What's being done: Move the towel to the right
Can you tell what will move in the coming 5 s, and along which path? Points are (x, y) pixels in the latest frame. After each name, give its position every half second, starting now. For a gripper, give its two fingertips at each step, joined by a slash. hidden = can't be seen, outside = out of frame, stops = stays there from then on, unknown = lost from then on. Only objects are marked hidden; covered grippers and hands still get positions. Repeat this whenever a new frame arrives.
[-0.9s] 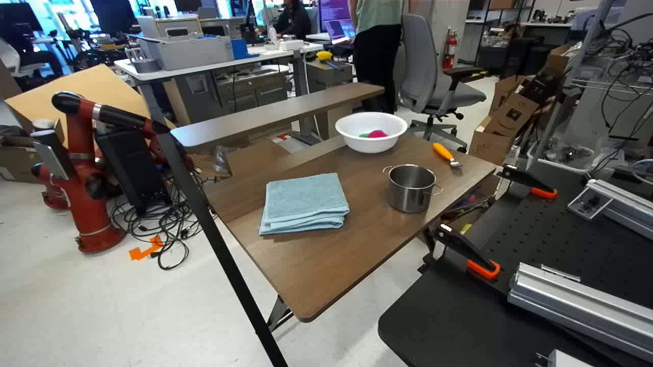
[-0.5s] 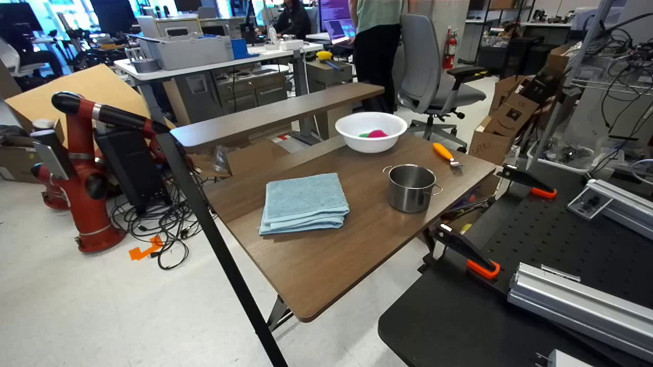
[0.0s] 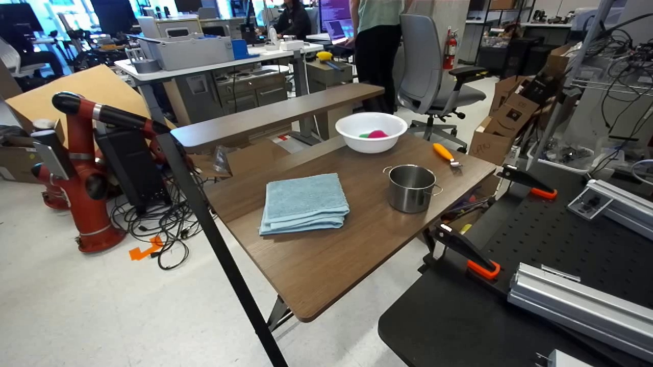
folded light blue towel: (304, 204) (304, 204) (304, 204) (304, 204) (304, 204) (304, 204) (304, 204) (304, 204) (304, 204) (306, 201) (317, 194)
gripper: outside (420, 28)/(406, 24) (368, 87)/(351, 95) (346, 146)/(328, 164) (320, 172)/(298, 192) (308, 176)/(285, 195) (307, 175)/(284, 194) (307, 183)/(283, 203) (307, 190)/(284, 210) (309, 191)/(286, 211) (320, 185)/(298, 204)

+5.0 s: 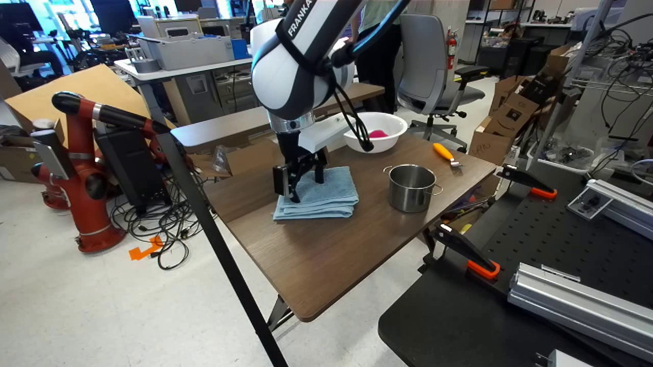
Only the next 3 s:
folded light blue towel: (317, 194) (336, 188) (354, 187) (377, 181) (393, 176) stops
small steel pot: (411, 189) (411, 189) (419, 188) (440, 187) (458, 186) (464, 188) (470, 190)
gripper: (320, 185)/(298, 204) (339, 183)/(317, 201) (354, 185)/(333, 203) (377, 178)/(357, 194) (403, 167)/(382, 178) (403, 165)/(381, 174) (381, 149)/(358, 157)

